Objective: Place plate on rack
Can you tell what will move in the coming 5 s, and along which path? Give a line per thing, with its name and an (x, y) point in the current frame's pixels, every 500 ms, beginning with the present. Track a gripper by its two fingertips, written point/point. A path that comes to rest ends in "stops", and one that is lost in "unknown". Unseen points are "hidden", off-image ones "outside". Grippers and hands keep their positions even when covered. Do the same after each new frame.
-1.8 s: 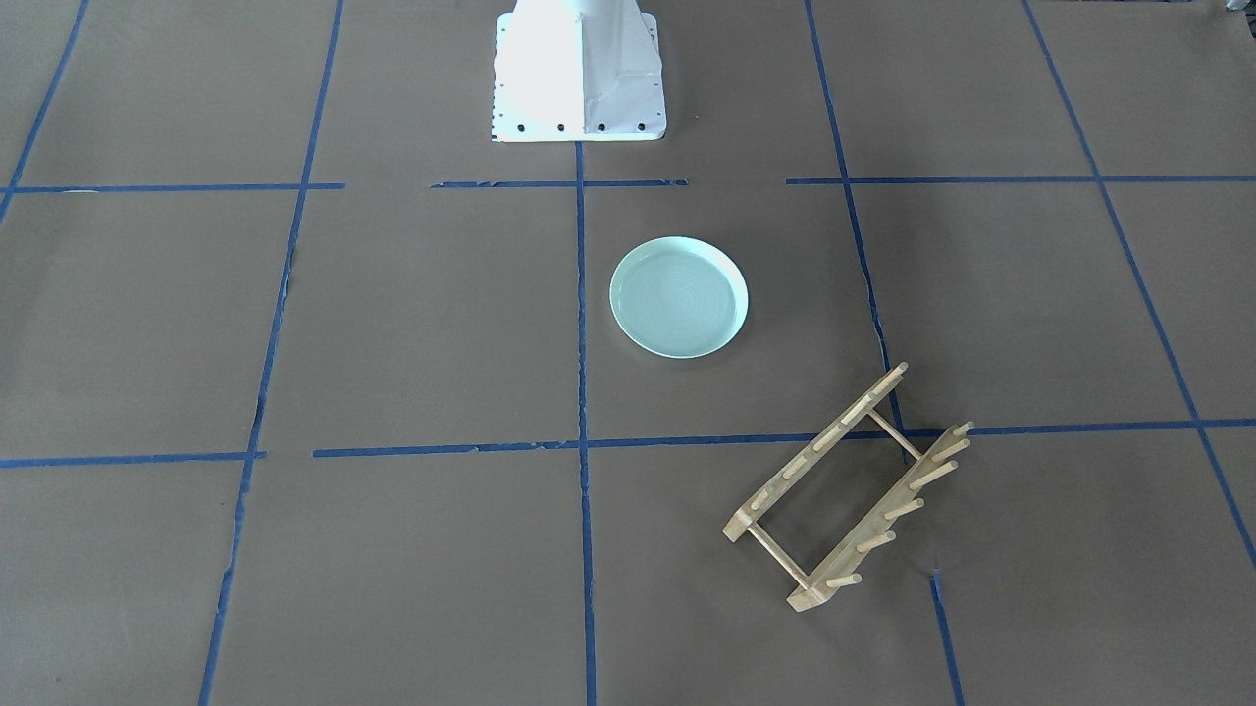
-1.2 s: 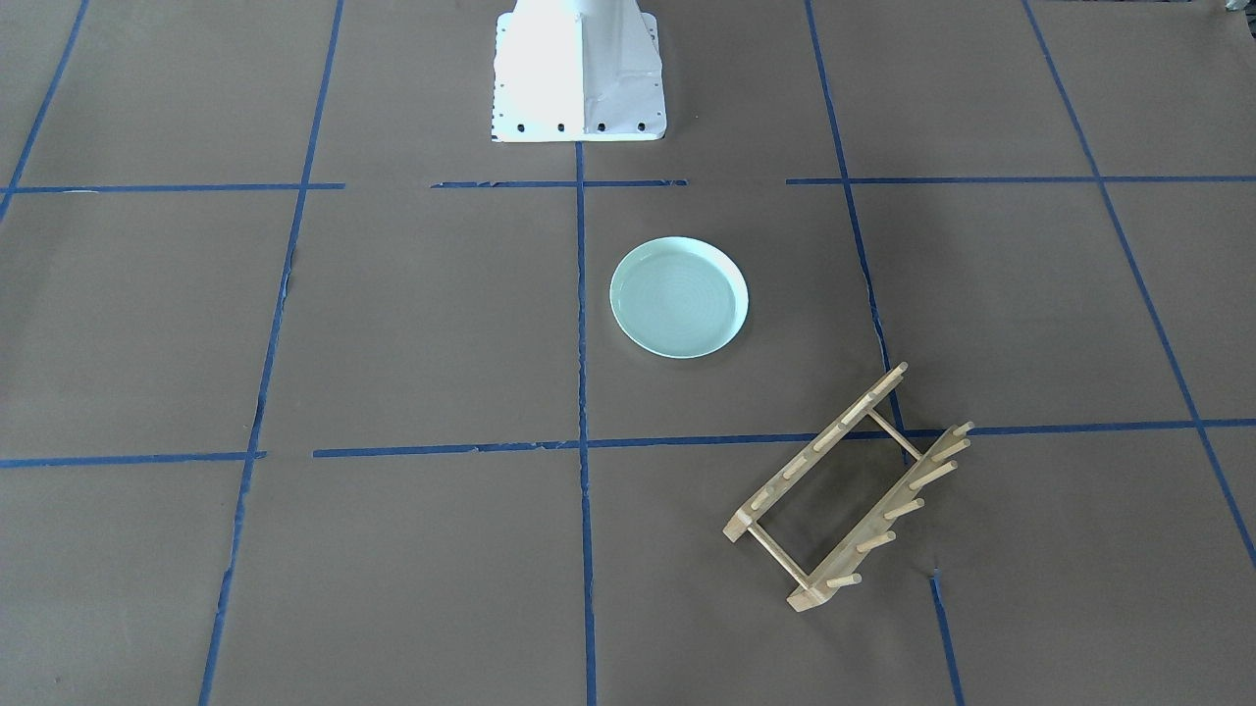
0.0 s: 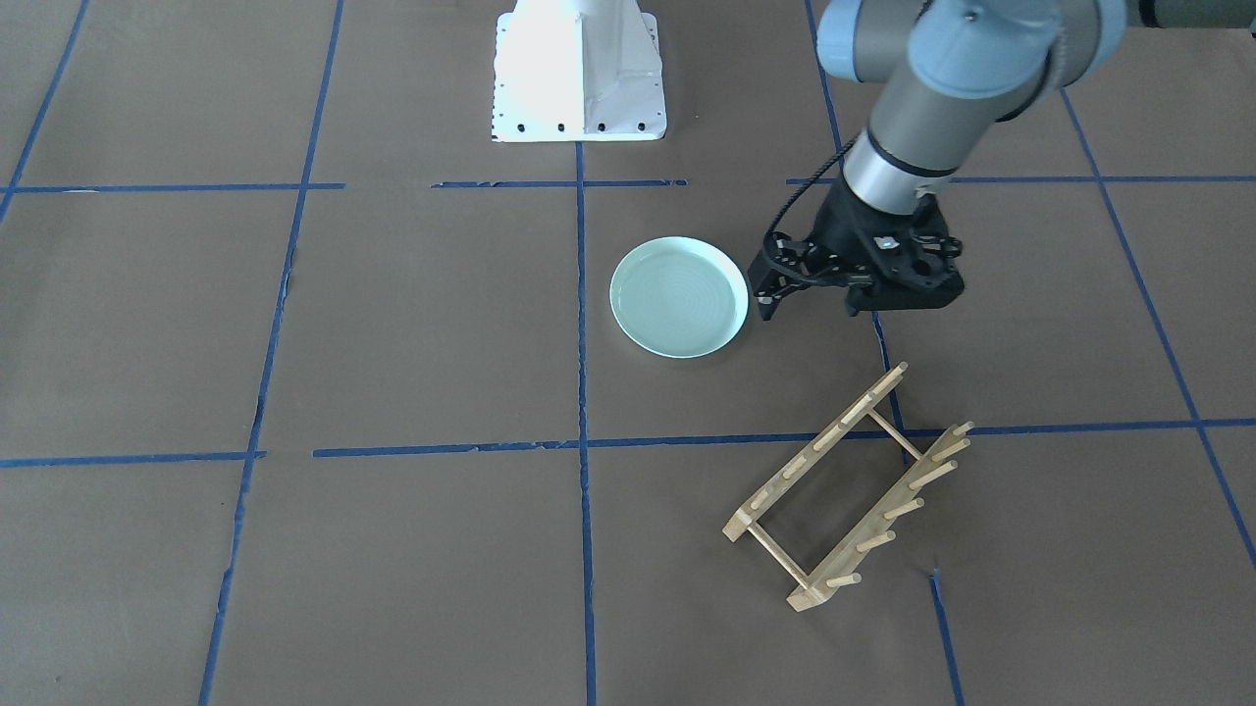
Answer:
pale green plate: (679, 296) (679, 296) (679, 296) (684, 299) (684, 298) (655, 271) (633, 256) (649, 286) (739, 375) (829, 464) (861, 490)
robot's left gripper: (853, 313)/(773, 315) (703, 319)/(630, 332) (663, 322)/(604, 336) (644, 322)/(610, 332) (626, 323)/(624, 323) (585, 269)/(583, 269) (546, 216)/(544, 215) (617, 233)/(615, 232) (781, 383)/(780, 382) (881, 464)/(882, 464) (911, 480)/(912, 480)

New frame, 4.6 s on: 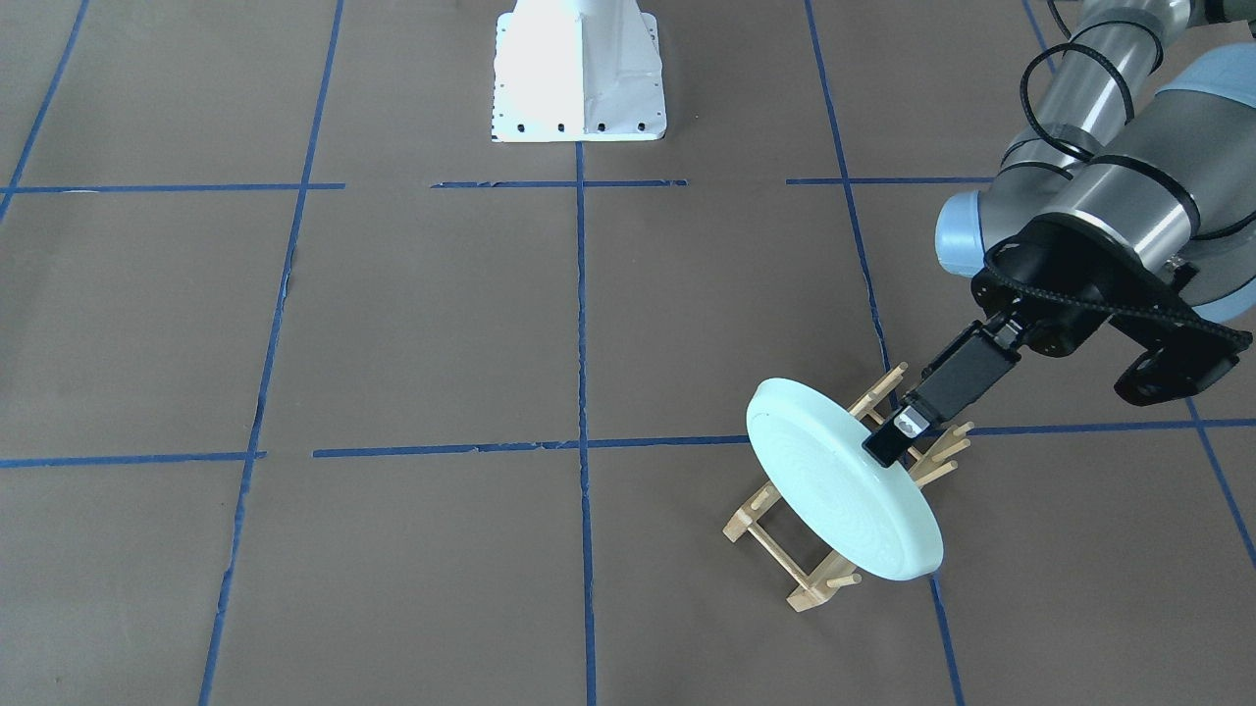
pale green plate: (844, 479) (864, 492) (873, 498) (860, 493) (841, 497) (834, 507) (828, 518) stops
robot's left gripper: (890, 469)/(890, 469) (912, 480)/(913, 479) (902, 483)/(903, 483) (887, 479)/(888, 479) (861, 480)/(865, 481) (881, 473)/(894, 475) (934, 443)/(908, 445) (1092, 409)/(1030, 409) outside/(1218, 359) outside outside

